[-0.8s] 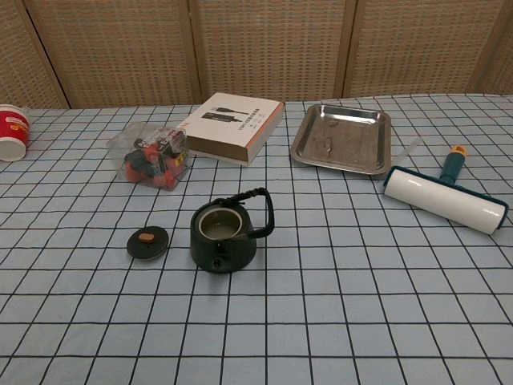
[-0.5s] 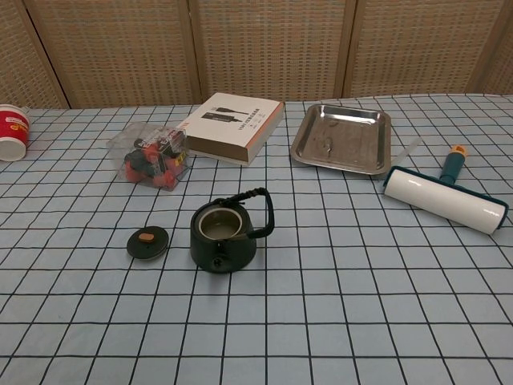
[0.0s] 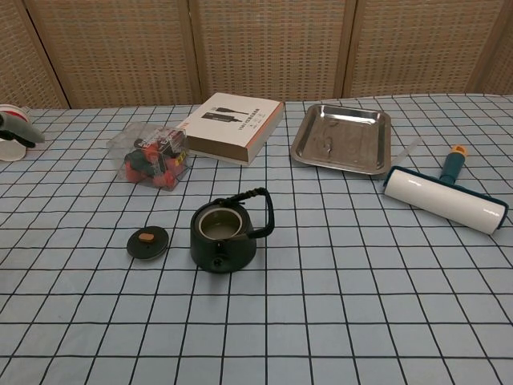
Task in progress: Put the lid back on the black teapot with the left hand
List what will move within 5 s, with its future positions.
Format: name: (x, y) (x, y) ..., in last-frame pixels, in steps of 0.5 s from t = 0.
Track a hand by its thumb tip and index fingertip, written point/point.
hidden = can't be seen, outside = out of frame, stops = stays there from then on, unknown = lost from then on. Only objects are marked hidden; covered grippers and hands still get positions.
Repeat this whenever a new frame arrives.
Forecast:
black teapot lid with wooden knob: (147, 242) (147, 242) (146, 244) (143, 243) (149, 209) (196, 201) (217, 216) (220, 221) stops
left robot hand: (0, 192)/(42, 140) (102, 239)/(151, 192) (122, 255)/(160, 217) (138, 268)/(165, 237) (147, 235)/(170, 201) (192, 227)/(216, 192) (205, 231)/(253, 172) (218, 188)/(262, 154) (205, 190)/(246, 187) (193, 204)/(231, 219) (191, 210)/(228, 226)

